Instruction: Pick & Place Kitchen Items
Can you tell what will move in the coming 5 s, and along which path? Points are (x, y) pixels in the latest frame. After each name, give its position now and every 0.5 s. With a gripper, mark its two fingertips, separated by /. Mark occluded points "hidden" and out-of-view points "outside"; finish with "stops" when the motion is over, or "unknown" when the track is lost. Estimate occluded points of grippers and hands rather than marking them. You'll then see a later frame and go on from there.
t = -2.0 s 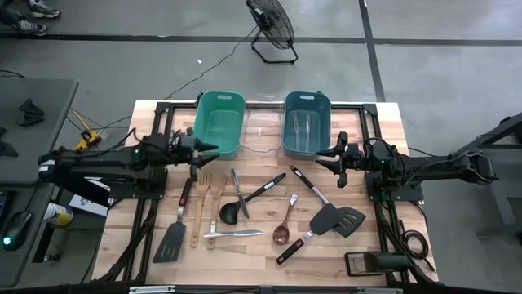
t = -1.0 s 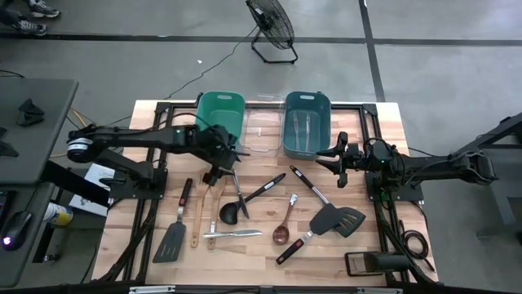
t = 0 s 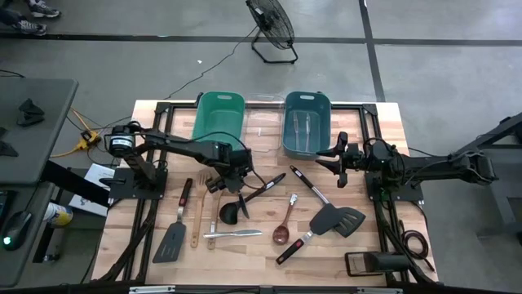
silver table knife: (241, 194) (241, 194) (242, 193) (244, 191) (246, 185) (253, 166) (265, 145) (276, 128) (279, 125) stops
robot's left gripper: (241, 182)/(232, 187) (246, 184)/(236, 189) (241, 187)/(235, 189) (238, 188)/(238, 188) (244, 184)/(243, 184) (256, 162)/(255, 162) (271, 147)/(270, 148) (280, 127)/(281, 128) stops
robot's right gripper: (315, 160)/(316, 154) (315, 160)/(316, 154) (315, 160)/(316, 154) (315, 160)/(315, 154) (315, 160)/(316, 154) (315, 161)/(315, 155) (315, 161)/(315, 155) (315, 161)/(315, 156) (316, 164)/(315, 159) (313, 155)/(314, 150) (293, 146)/(296, 133)

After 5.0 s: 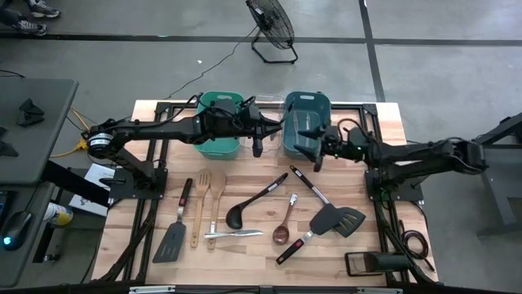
silver table knife: (280, 124) (280, 124) (280, 124) (281, 124) (281, 124) (282, 124) (291, 125) (304, 126) (309, 128) stops
robot's left gripper: (282, 125)/(282, 126) (282, 127)/(283, 128) (282, 128)/(283, 129) (282, 128)/(283, 129) (282, 128)/(283, 131) (281, 125)/(282, 130) (279, 119)/(281, 126) (264, 111)/(268, 120) (240, 103)/(245, 112) (236, 104)/(241, 113) (236, 105)/(241, 113)
robot's right gripper: (293, 146)/(296, 133) (271, 145)/(273, 130) (271, 137)/(271, 129) (271, 136)/(271, 133) (271, 138)/(271, 135) (273, 133)/(274, 130) (276, 130)/(276, 130) (300, 120)/(300, 120) (304, 133)/(305, 133) (305, 138)/(306, 138) (307, 141)/(307, 141)

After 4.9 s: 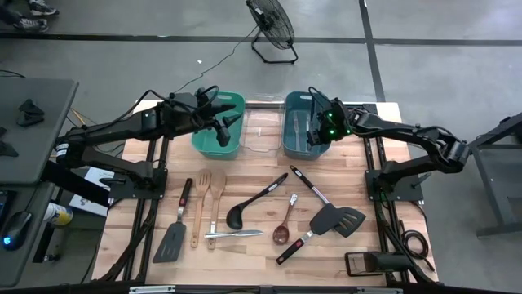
robot's left gripper: (236, 105)/(241, 113) (236, 104)/(241, 112) (236, 104)/(241, 112) (236, 104)/(240, 112) (231, 118)/(235, 126) (224, 151)/(226, 159) (215, 176)/(218, 184) (218, 191)/(220, 200) (217, 207)/(219, 221) (219, 218)/(218, 232) (222, 226)/(221, 240)
robot's right gripper: (307, 141)/(307, 141) (307, 142)/(307, 142) (307, 142)/(309, 142) (304, 141)/(306, 141) (312, 131)/(313, 130) (315, 129)/(317, 127) (324, 132)/(324, 129) (323, 139)/(324, 136) stops

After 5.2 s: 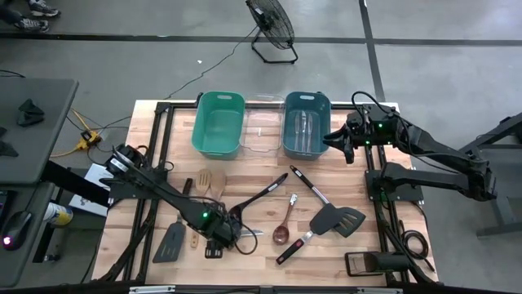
silver table knife: (233, 234) (233, 234) (233, 234) (233, 235) (232, 238) (237, 242) (261, 231) (284, 195) (307, 160) (318, 141) (320, 137)
robot's left gripper: (223, 227)/(221, 241) (222, 227)/(222, 241) (221, 230)/(220, 240) (219, 235)/(219, 237) (218, 240)/(218, 242) (222, 245)/(222, 247) (244, 230)/(244, 232) (276, 190)/(276, 192) (294, 160)/(294, 162) (303, 146)/(304, 149) (307, 141)/(308, 144)
robot's right gripper: (323, 141)/(324, 138) (323, 141)/(324, 138) (323, 141)/(324, 138) (323, 141)/(324, 138) (323, 141)/(324, 138) (323, 142)/(324, 138) (323, 145)/(324, 141) (323, 147)/(323, 143) (325, 158)/(321, 148) (320, 148)/(316, 136) (311, 151)/(306, 138)

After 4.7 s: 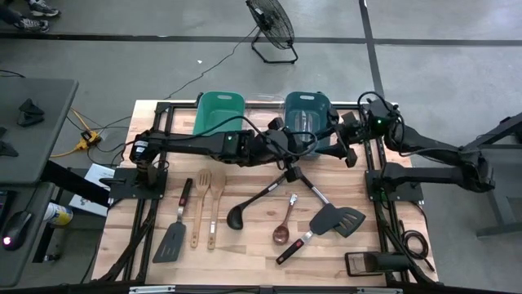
silver table knife: (320, 138) (320, 136) (320, 136) (319, 134) (314, 129) (309, 125) (306, 121) (304, 122) (304, 127) (305, 130) (306, 132)
robot's left gripper: (306, 143)/(307, 145) (307, 141)/(308, 144) (308, 142)/(309, 144) (308, 142)/(310, 147) (302, 139)/(306, 147) (275, 132)/(280, 140) (241, 110)/(246, 118) (225, 87)/(229, 95) (219, 81)/(223, 89) stops
robot's right gripper: (316, 150)/(311, 138) (309, 149)/(304, 137) (306, 146)/(304, 141) (305, 145)/(305, 144) (305, 142)/(304, 141) (305, 132)/(305, 131) (296, 111)/(296, 110) (302, 120)/(303, 120) (307, 126)/(307, 126) (312, 133)/(313, 133) (310, 133)/(313, 133)

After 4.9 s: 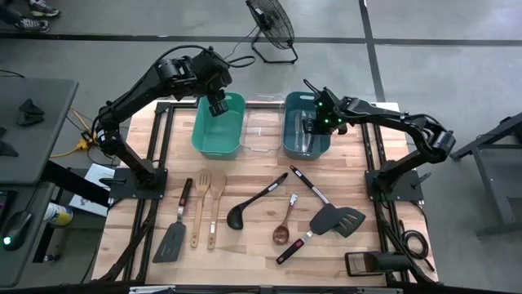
robot's left gripper: (220, 81)/(223, 89) (221, 82)/(224, 90) (220, 83)/(223, 91) (219, 84)/(223, 92) (220, 86)/(224, 93) (210, 102)/(215, 108) (208, 133)/(214, 138) (200, 163)/(207, 167) (184, 186)/(194, 190) (181, 204)/(195, 206) (177, 207)/(191, 208)
robot's right gripper: (310, 133)/(313, 133) (310, 133)/(312, 133) (309, 132)/(314, 132) (313, 123)/(317, 123) (313, 127)/(316, 126) (319, 128)/(320, 125) (328, 121)/(330, 117) (329, 125)/(331, 121) (329, 129)/(330, 125) stops

